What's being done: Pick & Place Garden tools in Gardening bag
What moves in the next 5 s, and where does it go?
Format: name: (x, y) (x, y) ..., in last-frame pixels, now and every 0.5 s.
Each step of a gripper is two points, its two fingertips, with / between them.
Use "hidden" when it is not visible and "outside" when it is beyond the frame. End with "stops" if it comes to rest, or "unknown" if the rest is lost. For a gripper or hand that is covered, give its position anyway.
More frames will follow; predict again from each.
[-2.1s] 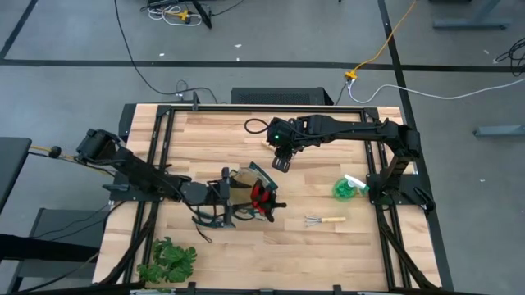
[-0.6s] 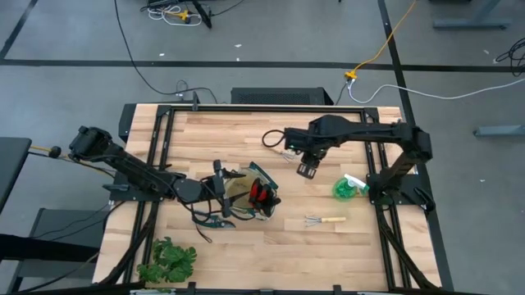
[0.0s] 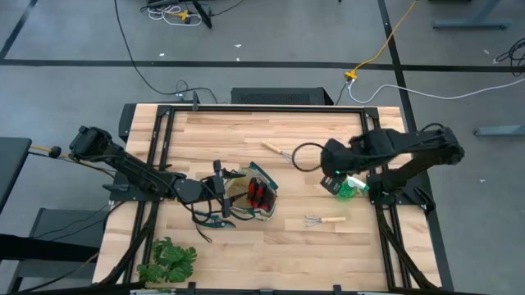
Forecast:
red and black gloves: (261, 194) (250, 195) stops
green spray bottle: (348, 188) hidden (348, 188) (348, 188) (348, 188) (348, 188) (348, 188) (348, 188) (348, 188) (345, 191) (342, 197)
robot's right gripper: (330, 172)/(334, 166) (339, 191)/(344, 185) (345, 202)/(351, 196) (353, 212)/(358, 209) (362, 209)/(365, 207) (363, 203)/(366, 202) (363, 200)/(370, 197) (360, 199)/(369, 194) (360, 193)/(369, 189) (363, 192)/(364, 191) (360, 195)/(360, 194)

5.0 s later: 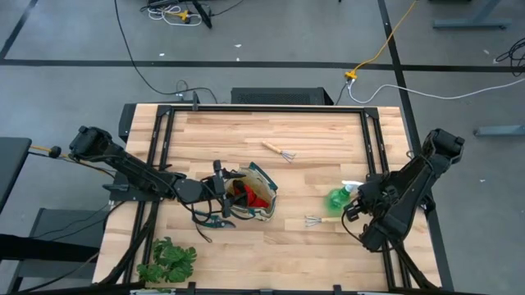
green spray bottle: (342, 197) (324, 193) (293, 193) (273, 192) (262, 191) (261, 190) (264, 191) (266, 192) (267, 196) (267, 201) (265, 204)
robot's left gripper: (246, 176)/(249, 192) (246, 176)/(249, 192) (246, 176)/(249, 192) (242, 172)/(246, 188) (232, 164)/(237, 180) stops
robot's right gripper: (360, 195)/(360, 194) (343, 187)/(343, 187) (306, 181)/(306, 181) (288, 178)/(289, 178) (276, 176)/(276, 175) (271, 175)/(271, 174) (274, 177)/(274, 176) (276, 176)/(276, 176) (275, 182)/(276, 182) (273, 188)/(273, 188) (273, 190)/(273, 190)

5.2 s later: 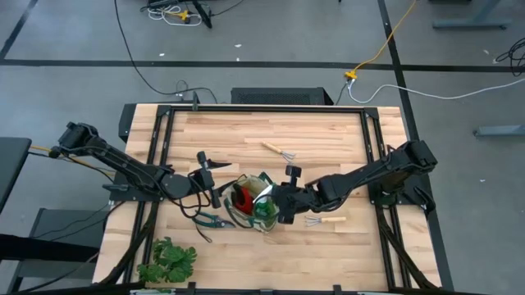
robot's right gripper: (273, 191)/(273, 190) (272, 198)/(272, 197) (272, 201)/(273, 193) (278, 204)/(279, 194) (288, 204)/(290, 194) (309, 218)/(312, 210) (323, 226)/(326, 219) stops

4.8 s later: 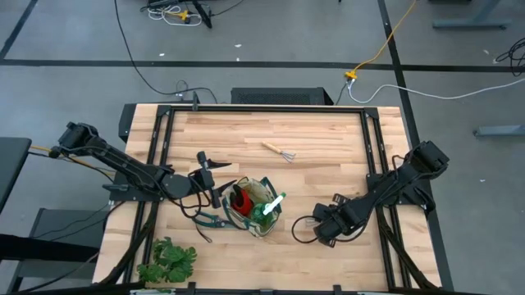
wooden-handled hand rake: (326, 220) (325, 220) (324, 215) (314, 194) (300, 171) (286, 166) (270, 170) (258, 175) (254, 182) (253, 186) (252, 189)
robot's right gripper: (324, 225)/(327, 218) (324, 223)/(326, 218) (321, 218)/(322, 216) (314, 198)/(315, 197) (301, 174)/(302, 172) (283, 168)/(284, 166) (266, 173)/(267, 171) (256, 179)/(257, 177) (253, 184)/(254, 182) (251, 191)/(252, 188) (251, 192)/(251, 189)

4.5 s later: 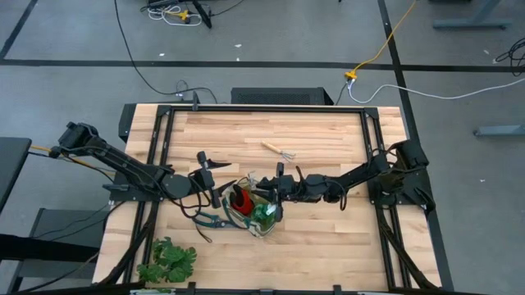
wooden-handled hand rake: (253, 186) (252, 189) (250, 193) stops
robot's right gripper: (251, 191)/(252, 188) (251, 192)/(251, 189) (251, 193)/(252, 187) (251, 193)/(252, 187) (253, 190)/(254, 184) (268, 165)/(270, 160) (277, 153)/(279, 149) (280, 146)/(283, 142) (284, 142)/(287, 139) (279, 139)/(282, 136) (275, 139)/(278, 136)

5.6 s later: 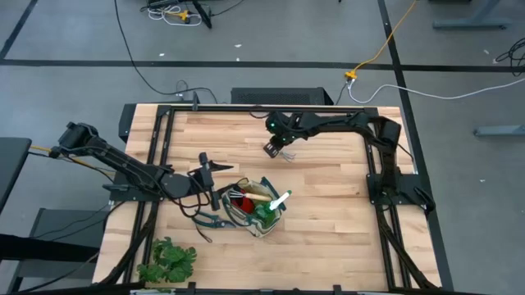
wooden-handled hand rake: (279, 152) (279, 152) (277, 153) (277, 155) (277, 156) (277, 153) (273, 146) (264, 149) (253, 165) (248, 181) (247, 194)
robot's right gripper: (273, 144)/(276, 141) (273, 146)/(275, 143) (271, 152)/(274, 149) (273, 157)/(275, 154) (273, 157)/(275, 154) (273, 156)/(275, 154) (270, 146)/(271, 144) (256, 146)/(258, 144) (247, 162)/(247, 160) (244, 181)/(244, 179) (241, 195)/(241, 192)

